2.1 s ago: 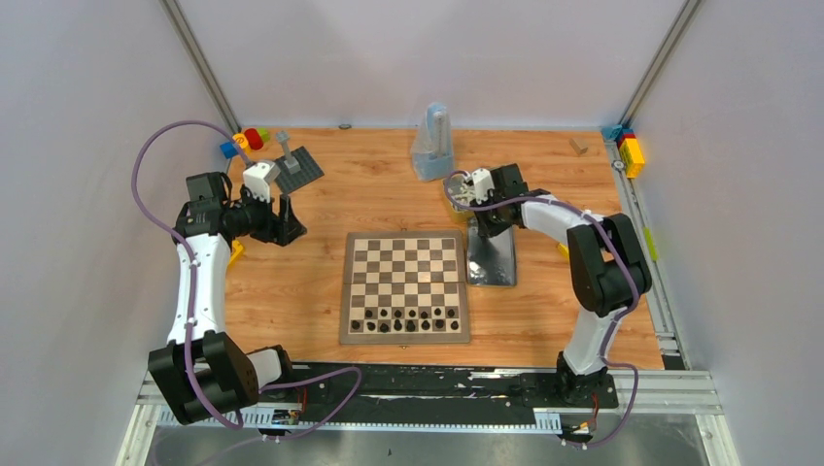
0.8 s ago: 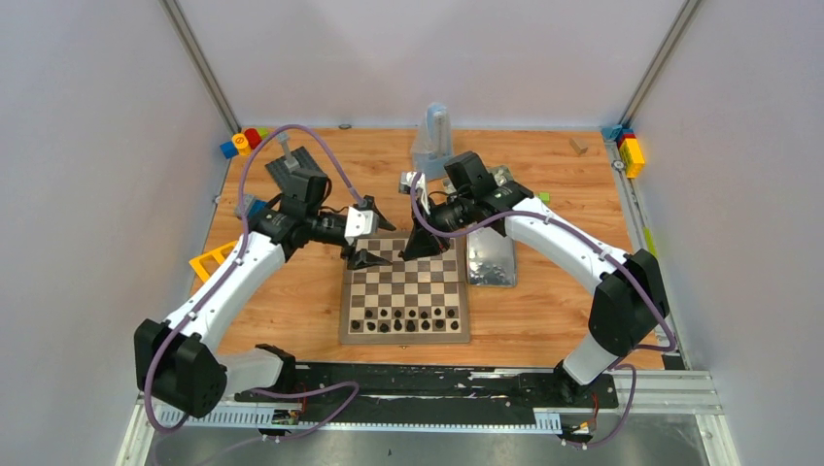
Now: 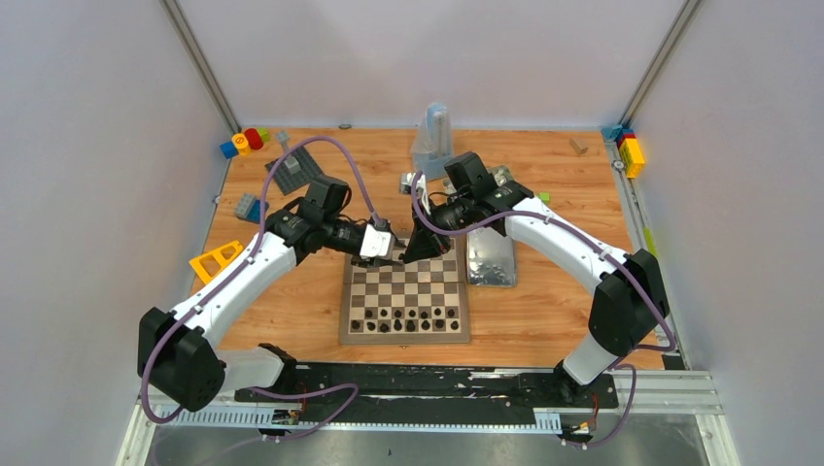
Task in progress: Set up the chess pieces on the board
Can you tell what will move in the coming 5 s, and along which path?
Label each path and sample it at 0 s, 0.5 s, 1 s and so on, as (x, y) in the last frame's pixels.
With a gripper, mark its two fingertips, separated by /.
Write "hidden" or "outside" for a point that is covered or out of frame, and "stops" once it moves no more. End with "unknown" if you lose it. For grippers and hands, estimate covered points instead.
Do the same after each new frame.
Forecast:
dark chess pawn: (400, 257) (400, 257) (400, 258) (400, 259) (401, 260) (402, 259) (404, 257) (411, 253) (416, 242) (423, 230) (427, 222)
robot's left gripper: (406, 249)/(402, 266) (405, 252)/(402, 264) (405, 254)/(402, 264) (404, 256)/(402, 264) (405, 256)/(402, 266) (406, 257)/(404, 263) (406, 256)/(404, 261) (403, 252)/(403, 256) (412, 235)/(413, 238) (421, 224)/(422, 226) (423, 219)/(424, 221)
robot's right gripper: (404, 260)/(404, 258) (404, 260)/(404, 258) (404, 261)/(404, 259) (404, 262)/(404, 260) (404, 263)/(405, 261) (405, 262)/(405, 261) (407, 260)/(408, 256) (417, 246)/(419, 241) (418, 232)/(421, 227) (423, 215)/(428, 210) (426, 213)/(430, 208)

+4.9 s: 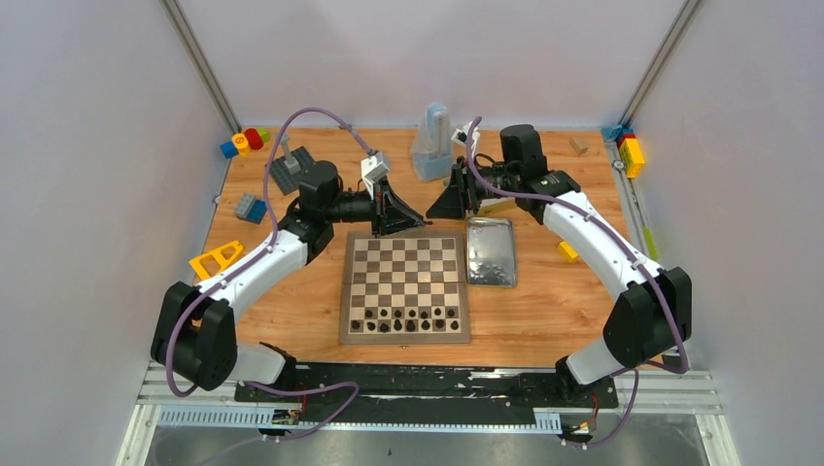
dark chess pawn: (427, 223) (427, 220) (426, 219) (425, 223) (416, 239) hidden hidden hidden hidden hidden hidden
robot's left gripper: (423, 219)/(424, 222) (423, 216)/(424, 218) (423, 214)/(423, 216) (422, 215)/(423, 218) (373, 193)/(387, 220) (252, 200)/(287, 205) (224, 210)/(261, 207) stops
robot's right gripper: (427, 213)/(430, 208) (426, 215)/(428, 211) (427, 218)/(428, 216) (427, 218)/(427, 217) (421, 237)/(422, 236) (370, 285)/(370, 283) (364, 309)/(364, 306) stops

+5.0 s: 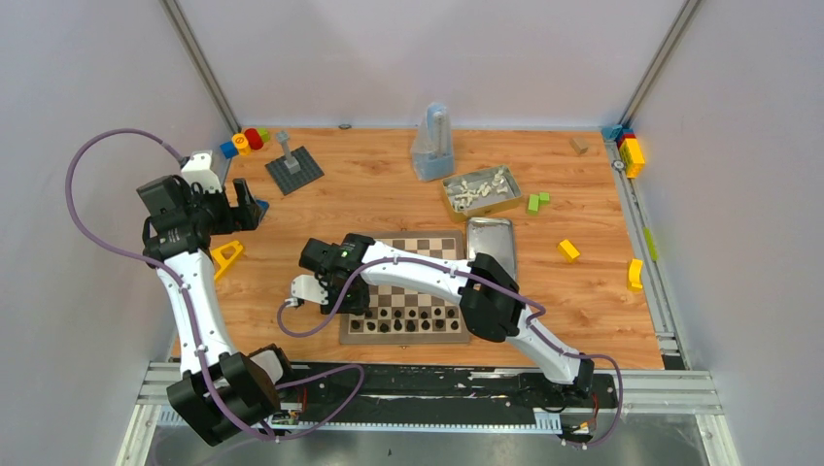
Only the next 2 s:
robot's left gripper: (223, 211)/(259, 209) (222, 212)/(259, 209) (229, 209)/(265, 210) (259, 197)/(294, 208) (259, 196)/(295, 209)
robot's right gripper: (361, 312)/(361, 306) (360, 311)/(359, 297) (387, 254)/(393, 229) (499, 193)/(535, 173) (532, 211)/(573, 204)

